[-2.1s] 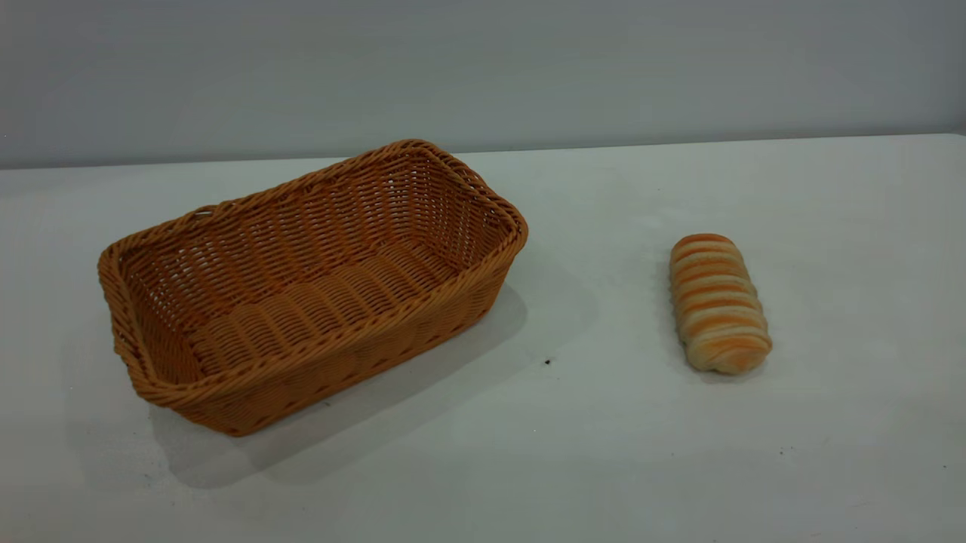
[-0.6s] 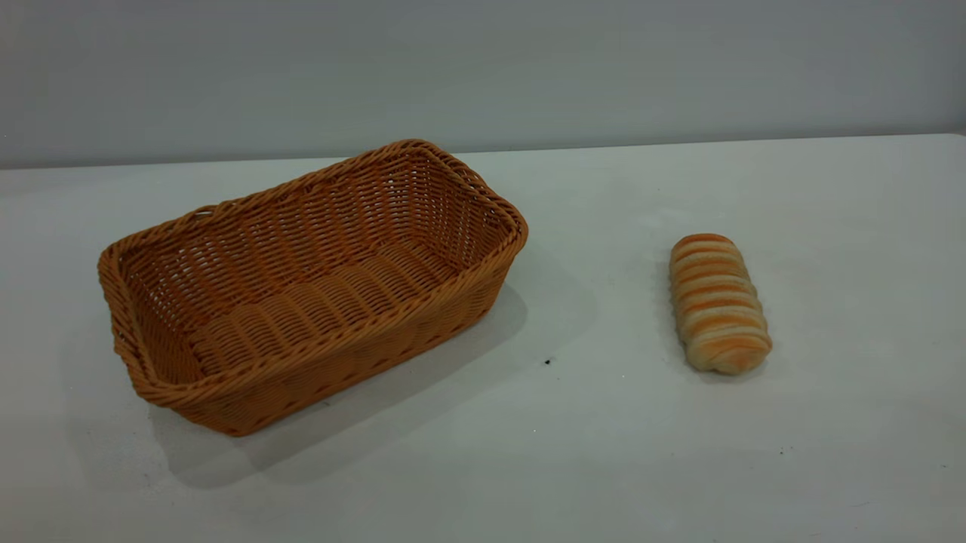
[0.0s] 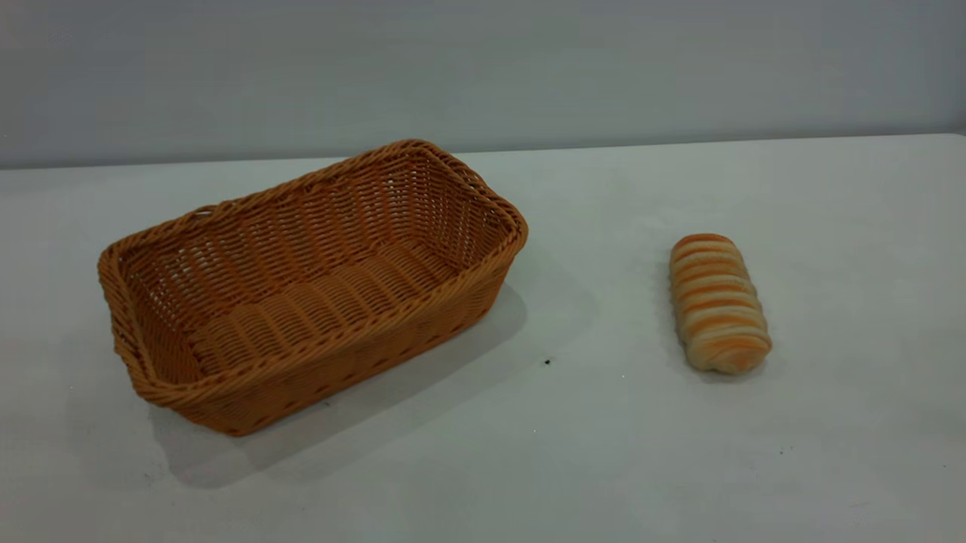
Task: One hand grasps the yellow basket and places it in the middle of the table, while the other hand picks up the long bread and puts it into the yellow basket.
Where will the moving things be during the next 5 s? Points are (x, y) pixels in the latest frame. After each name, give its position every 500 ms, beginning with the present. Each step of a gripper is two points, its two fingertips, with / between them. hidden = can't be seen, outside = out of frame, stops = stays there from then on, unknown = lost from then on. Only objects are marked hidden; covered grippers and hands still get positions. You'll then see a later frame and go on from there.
yellow-brown wicker basket: (312, 287) (312, 287) (312, 287) (318, 285) (338, 288) (365, 281) (408, 258) (417, 271) (414, 278) stops
robot's left gripper: outside outside outside/(18, 284) (115, 346)/(171, 320) (155, 398)/(199, 377) (193, 342)/(206, 337) (249, 293)/(261, 291) (249, 298)/(271, 292) (187, 288)/(244, 283) (110, 127)/(176, 125) (102, 94)/(169, 90)
robot's right gripper: outside outside outside outside outside outside outside outside outside (960, 35)/outside (768, 174)/(808, 170)

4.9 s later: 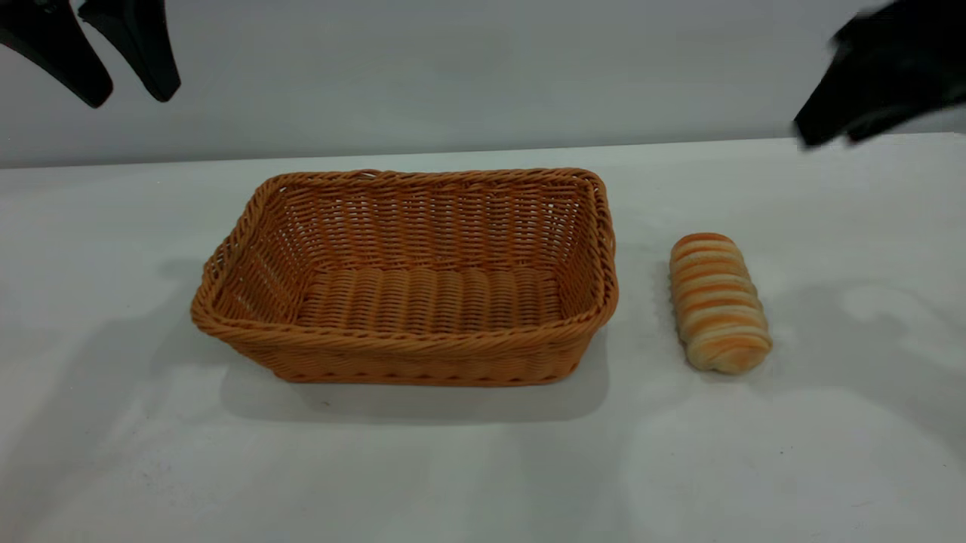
long striped bread: (719, 303) (719, 303) (722, 302) (624, 120) (474, 288) stops
robot's left gripper: (102, 94)/(169, 90) (102, 95)/(169, 90) (104, 95)/(171, 90) (104, 95)/(172, 90) (97, 77)/(165, 72) outside outside outside outside outside outside
robot's right gripper: (806, 125)/(849, 121) (701, 260)/(736, 248) (721, 289)/(729, 286) (624, 94)/(626, 93) (468, 148)/(486, 139) (711, 78)/(740, 73) outside outside outside outside outside

